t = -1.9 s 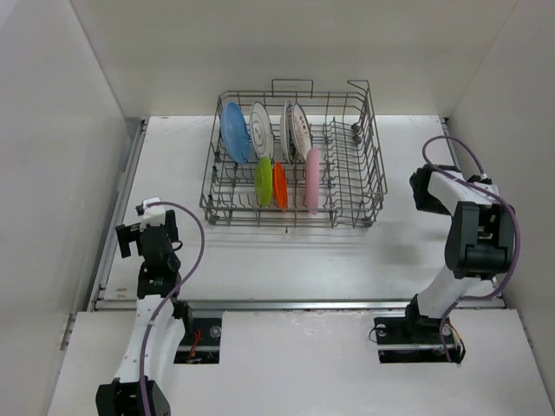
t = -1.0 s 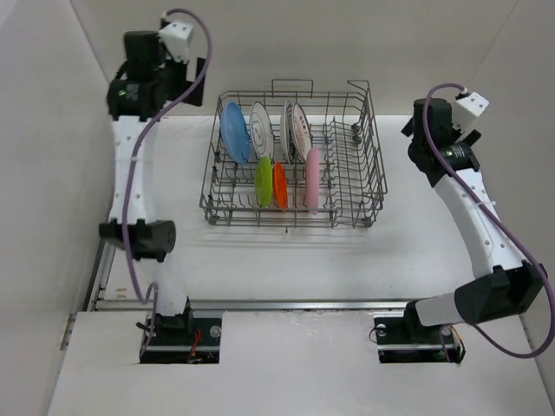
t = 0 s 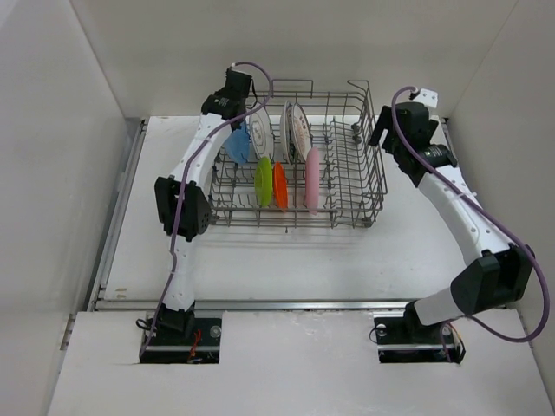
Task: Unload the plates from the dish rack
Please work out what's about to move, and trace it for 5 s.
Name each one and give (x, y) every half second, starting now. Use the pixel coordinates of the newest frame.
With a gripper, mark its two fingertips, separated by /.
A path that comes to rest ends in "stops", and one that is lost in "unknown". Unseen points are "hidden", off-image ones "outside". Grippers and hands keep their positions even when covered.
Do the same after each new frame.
blue plate: (235, 133) (235, 109) (201, 112) (177, 170) (184, 198) (181, 200) (172, 202) stops
pink plate: (312, 180) (312, 180) (312, 180) (312, 180) (311, 177) (312, 177) (299, 190) (319, 174) stops
white plate with orange sunburst: (301, 132) (301, 132) (301, 132) (301, 132) (302, 131) (303, 133) (296, 142) (304, 131) stops
small green plate: (264, 182) (264, 182) (264, 182) (264, 182) (266, 181) (267, 183) (253, 190) (271, 181) stops
small orange plate: (280, 185) (280, 185) (280, 185) (280, 185) (282, 185) (283, 187) (270, 195) (287, 185) stops
grey wire dish rack: (294, 157) (294, 157) (294, 157) (294, 157) (296, 156) (297, 158) (284, 169) (301, 155) stops
robot's left gripper: (220, 124)/(223, 125) (216, 118)/(219, 119) (174, 82)/(178, 81) (151, 181)/(154, 180) (155, 202)/(161, 198) (145, 199)/(163, 192) (164, 137)/(190, 135) (190, 172)/(214, 172) (203, 180)/(225, 180) stops
robot's right gripper: (379, 134)/(408, 143) (363, 143)/(392, 148) (331, 136)/(361, 135) (308, 161)/(326, 159) (308, 166)/(308, 166) (309, 166)/(312, 166) (291, 175)/(297, 173) (322, 154)/(328, 153) (326, 109)/(328, 109) (319, 170)/(326, 170) (323, 163)/(323, 163)

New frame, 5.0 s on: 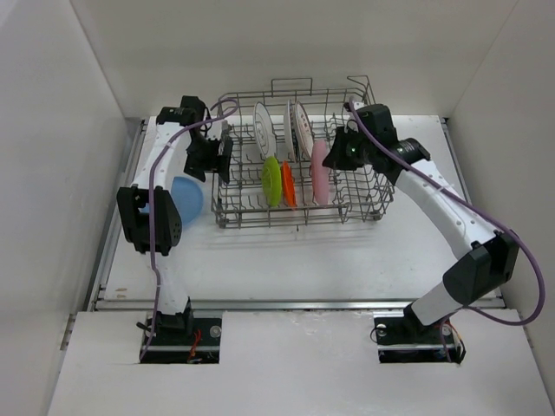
pink plate: (321, 172) (360, 124) (336, 139) (306, 161) (296, 177) (298, 180) (290, 182) (289, 184) (285, 182) (263, 170) (197, 143)
robot's left gripper: (206, 180)/(228, 182) (205, 180)/(227, 182) (206, 151)/(231, 153) (226, 147)/(248, 149) (239, 164)/(260, 167) (238, 168)/(260, 172) (229, 149)/(254, 154) (252, 170)/(270, 174) (261, 185)/(262, 186) (239, 168)/(241, 168) (142, 160)/(144, 159)
robot's right gripper: (324, 162)/(324, 162) (333, 120)/(333, 120) (330, 124)/(330, 124) (279, 181)/(279, 181) (266, 203)/(266, 203) (267, 206)/(267, 206) (266, 211)/(266, 211) (265, 214)/(265, 214) (265, 217)/(265, 217) (260, 196)/(292, 176) (290, 129)/(319, 126)

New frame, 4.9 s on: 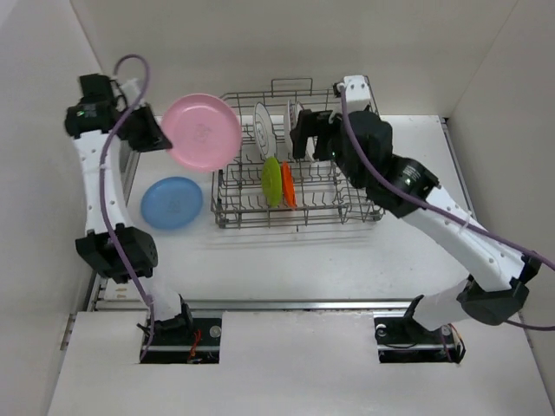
pink plate: (201, 132) (186, 169) (173, 200) stops
white plate with orange sunburst: (304, 131) (304, 131) (304, 131) (304, 131) (304, 131) (304, 131) (303, 131) hidden (302, 116) (296, 167) (299, 209)
robot's left gripper: (171, 145)/(173, 145) (145, 203)/(147, 202) (147, 214)/(153, 210) (143, 220)/(159, 211) (139, 213)/(156, 203) (139, 214)/(156, 204) (139, 214)/(156, 204) (137, 208)/(154, 198) (131, 200)/(151, 190) (138, 194)/(160, 185) (140, 205)/(165, 197)
robot's right gripper: (291, 131)/(326, 126) (292, 138)/(302, 137) (287, 137)/(304, 135) (296, 135)/(301, 135) (293, 135)/(312, 133) (294, 137)/(313, 134) (295, 138)/(301, 137) (300, 132)/(301, 131) (323, 92)/(325, 92) (283, 229)/(284, 228) (297, 289)/(298, 288)

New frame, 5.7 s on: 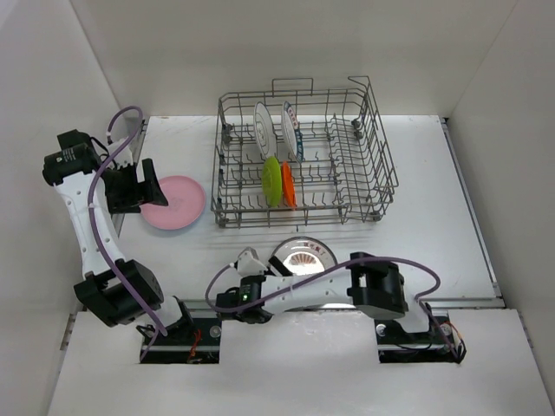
white plate with orange sunburst: (304, 270) (304, 270) (304, 270) (304, 270) (304, 270) (304, 270) (305, 269) (317, 267) hidden hidden hidden
white plate with teal lettered rim: (292, 131) (292, 131) (292, 131) (294, 130) (290, 127) (268, 167) (294, 268) (306, 269) (318, 268) stops
robot's left gripper: (141, 209)/(166, 203) (144, 209)/(168, 202) (143, 193)/(168, 187) (144, 197)/(169, 188) (144, 195)/(169, 187) (141, 196)/(169, 191) (139, 203)/(171, 200) (136, 204)/(169, 202) (132, 178)/(164, 177) (200, 142)/(229, 145) (238, 125)/(267, 128)
robot's right gripper: (278, 292)/(297, 276) (261, 184)/(292, 177) (276, 126)/(294, 125) (287, 126)/(287, 126) (296, 98)/(296, 98) (273, 181)/(274, 180) (295, 280)/(295, 279) (286, 283)/(300, 267) (271, 261)/(296, 241) (333, 150)/(367, 153) (385, 130)/(413, 142)

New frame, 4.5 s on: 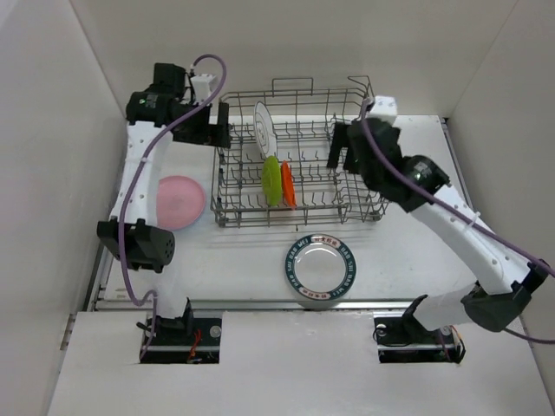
white plate with teal lettered rim: (320, 267) (320, 267) (320, 267) (320, 267) (320, 267) (320, 267) (320, 267) (320, 267) (321, 267) (328, 265) (336, 263)
white plate with central Chinese characters: (265, 132) (265, 132) (262, 131) (255, 121) (269, 99) (274, 149) (272, 221) (271, 234) (299, 254) (316, 267) (338, 256)
small green plate: (271, 181) (271, 181) (269, 180) (259, 182) stops
small orange plate: (288, 185) (288, 185) (285, 185) (277, 188) stops
grey wire dish rack: (303, 154) (303, 154) (300, 154) (291, 159) stops
robot's left gripper: (200, 142)/(229, 145) (238, 125)/(267, 128) (252, 130)/(255, 130) (243, 117)/(246, 117) (251, 96)/(255, 96) (255, 140)/(257, 141) (256, 209)/(257, 211) (251, 208)/(258, 222) (222, 196)/(246, 218) (216, 192)/(243, 212) (215, 192)/(243, 212)
robot's right gripper: (334, 150)/(367, 153) (385, 130)/(413, 142) (392, 128)/(417, 140) (385, 141)/(411, 151) (394, 133)/(420, 143) (353, 139)/(376, 138) (307, 223)/(319, 216) (301, 230)/(301, 230) (330, 265)/(330, 265) (344, 271)/(344, 271) (362, 262)/(362, 262)

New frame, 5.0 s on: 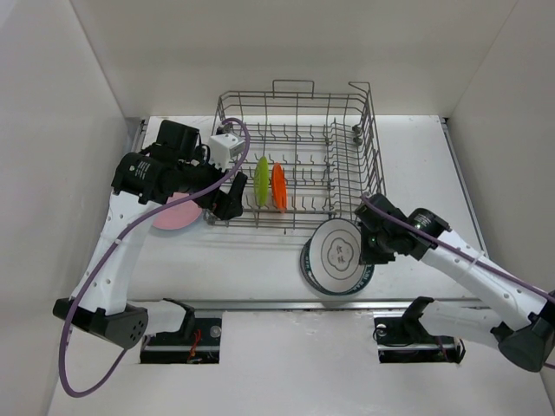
white plate with central Chinese characters: (339, 256) (349, 259) (350, 251) (341, 256) (335, 261) stops
small green plate: (261, 181) (261, 181) (264, 176) (264, 176) (264, 176) (264, 176) (264, 175) (270, 170) stops
small orange plate: (279, 187) (279, 187) (281, 181) (281, 181) (281, 181) (281, 181) (282, 180) (287, 174) stops
grey wire dish rack: (292, 158) (292, 158) (295, 152) (295, 152) (295, 152) (295, 152) (296, 151) (302, 145) stops
robot's left gripper: (215, 192)/(243, 212) (216, 193)/(243, 212) (215, 192)/(242, 211) (215, 192)/(242, 211) (216, 191)/(243, 210) (232, 164)/(261, 177) (234, 142)/(266, 149) (240, 139)/(272, 146) (251, 127)/(282, 137) (252, 138)/(280, 148) (260, 159)/(271, 162)
robot's right gripper: (362, 262)/(362, 262) (373, 267)/(373, 267) (373, 257)/(373, 257) (354, 260)/(370, 262) (352, 260)/(373, 263) (345, 237)/(365, 238) (343, 184)/(365, 184) (360, 175)/(382, 176) (350, 117)/(373, 119) (382, 107)/(406, 114) (366, 133)/(389, 138)

